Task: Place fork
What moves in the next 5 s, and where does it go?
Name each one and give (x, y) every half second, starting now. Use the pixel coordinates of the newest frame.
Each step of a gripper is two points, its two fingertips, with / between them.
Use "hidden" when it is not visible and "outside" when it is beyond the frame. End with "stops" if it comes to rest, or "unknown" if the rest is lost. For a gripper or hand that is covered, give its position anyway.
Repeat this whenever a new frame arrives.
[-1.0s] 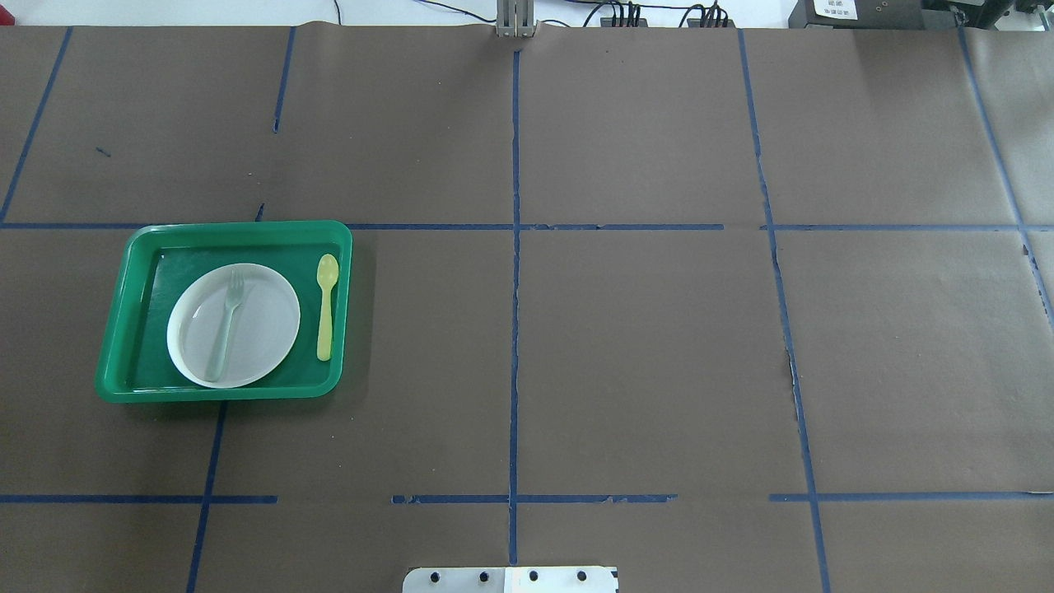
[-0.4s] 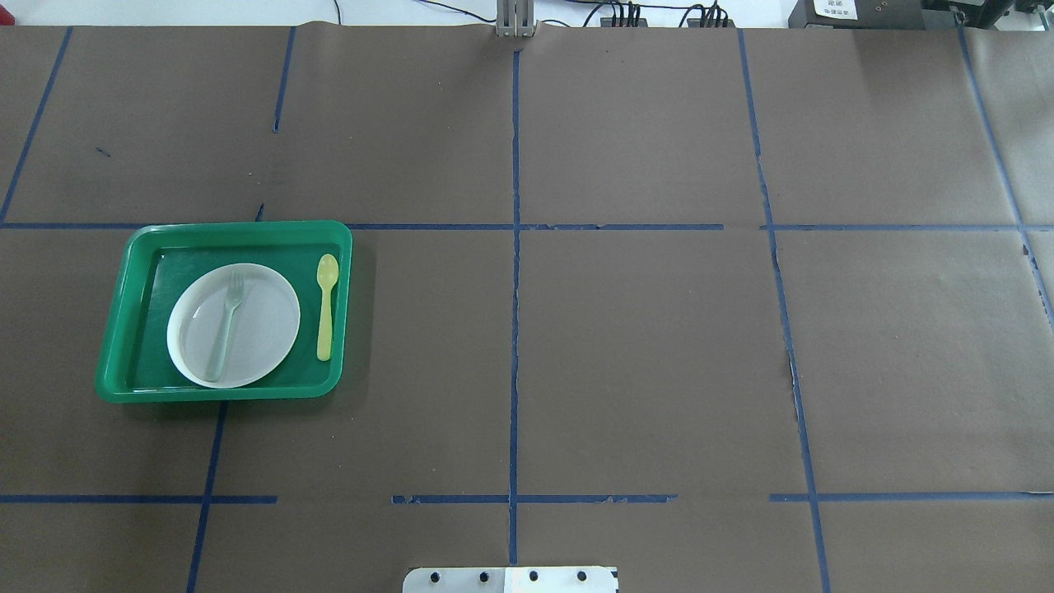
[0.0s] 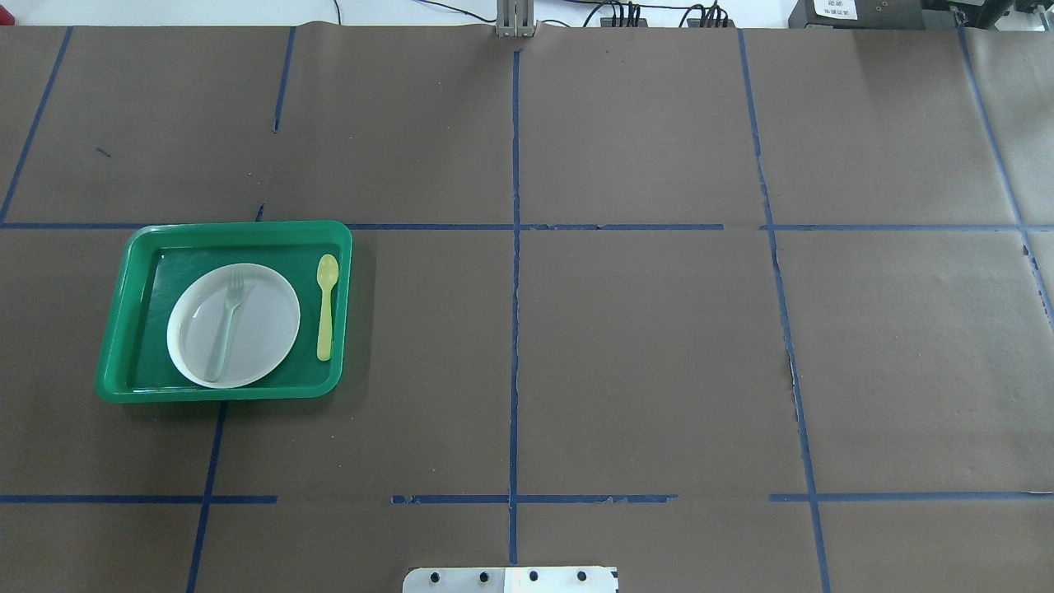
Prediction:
pale green plastic fork: (226, 328) (226, 328) (226, 328) (226, 328) (226, 328) (226, 328) (226, 327) (226, 323) (192, 299) (153, 287) (159, 301)
robot's left gripper: outside outside (26, 243)/(90, 251) (131, 280)/(192, 282) (177, 313)/(233, 314) (203, 330)/(241, 332) (209, 334)/(241, 336) (221, 333)/(232, 334) (195, 301)/(207, 301) (138, 299)/(149, 299) (128, 305)/(149, 305)

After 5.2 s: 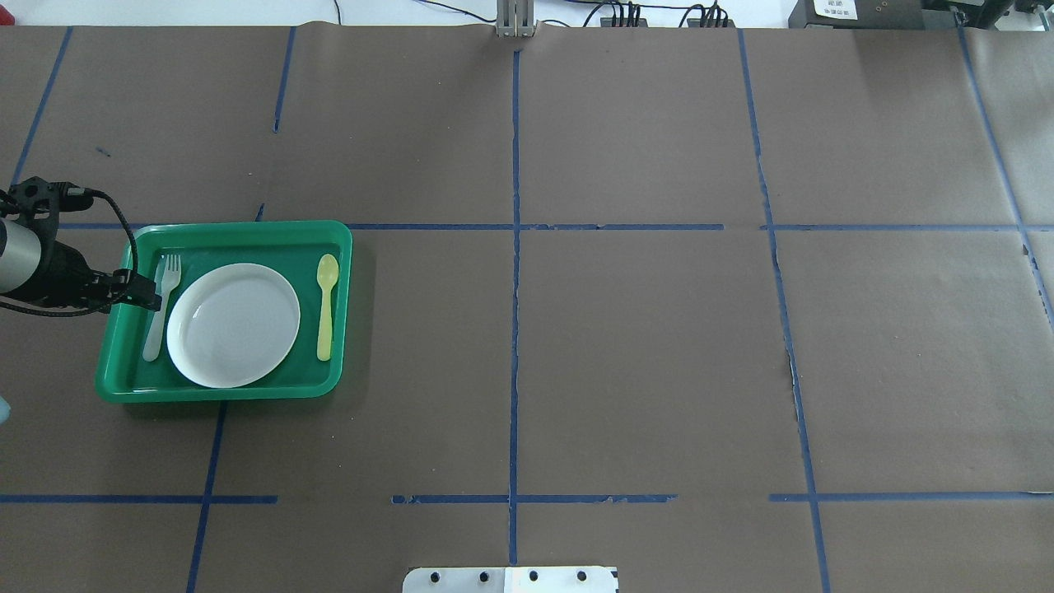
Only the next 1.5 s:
robot's left gripper: (114, 306)/(156, 305) (48, 308)/(107, 310) outside outside

